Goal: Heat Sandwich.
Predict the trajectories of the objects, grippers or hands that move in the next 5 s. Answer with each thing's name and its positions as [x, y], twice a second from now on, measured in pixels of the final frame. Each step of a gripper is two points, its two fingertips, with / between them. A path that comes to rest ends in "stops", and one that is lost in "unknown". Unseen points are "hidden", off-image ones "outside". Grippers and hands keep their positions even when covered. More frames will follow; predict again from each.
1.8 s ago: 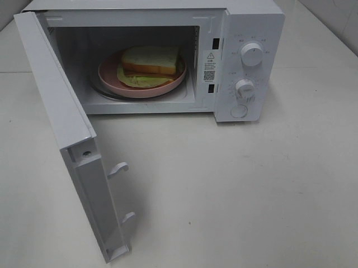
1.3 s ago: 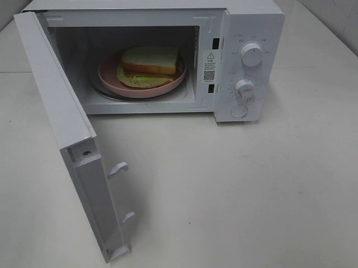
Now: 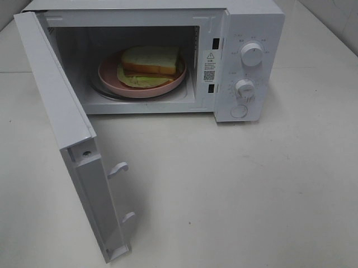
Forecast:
microwave door: [70, 131] [70, 131] [70, 131] [70, 131] [70, 131] [83, 125] [107, 110] [119, 94] [126, 81] [128, 75] [128, 72]
left gripper: outside outside outside outside outside [45, 103]/[47, 134] [76, 102]/[79, 132] [106, 89]/[111, 116] [136, 78]/[145, 102] [157, 63]/[168, 84] [171, 56]/[183, 77]

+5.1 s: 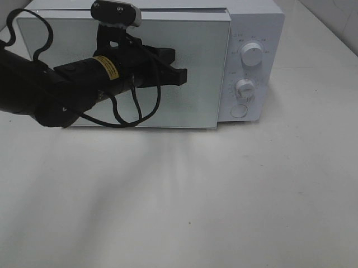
left gripper: [174, 55]/[186, 76] [189, 55]/[200, 76] [197, 53]/[209, 73] [186, 56]/[198, 74] [161, 64]/[172, 81] [145, 80]/[155, 96] [122, 101]/[133, 116] [101, 112]/[109, 131] outside outside outside

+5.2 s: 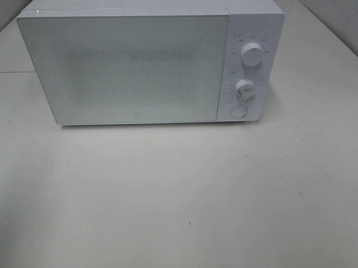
right gripper: outside outside outside outside outside outside outside outside outside [304, 66]/[334, 59] [288, 65]/[316, 63]

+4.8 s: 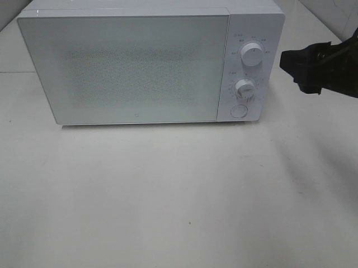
right gripper: [281, 59]/[310, 55] [297, 74]/[325, 75] [286, 89]/[313, 94] [261, 111]/[292, 115] [246, 115]/[279, 119] [237, 106]/[269, 109] [229, 93]/[261, 95] [225, 89]/[257, 90] [228, 88]/[257, 89] [235, 87]/[253, 89] [236, 87]/[253, 89]

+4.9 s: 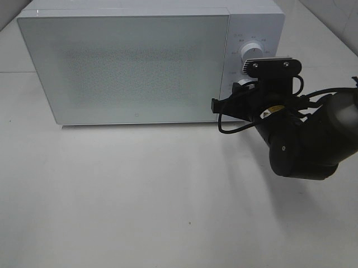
right gripper: [235, 87]/[253, 89] [237, 84]/[252, 92] [241, 82]/[249, 95] [245, 81]/[245, 96] [247, 81]/[243, 96] [249, 81]/[242, 95] [249, 81]/[242, 95] [250, 74]/[242, 111] [241, 82]/[243, 121] [230, 97]/[244, 122] [223, 123]/[239, 102]

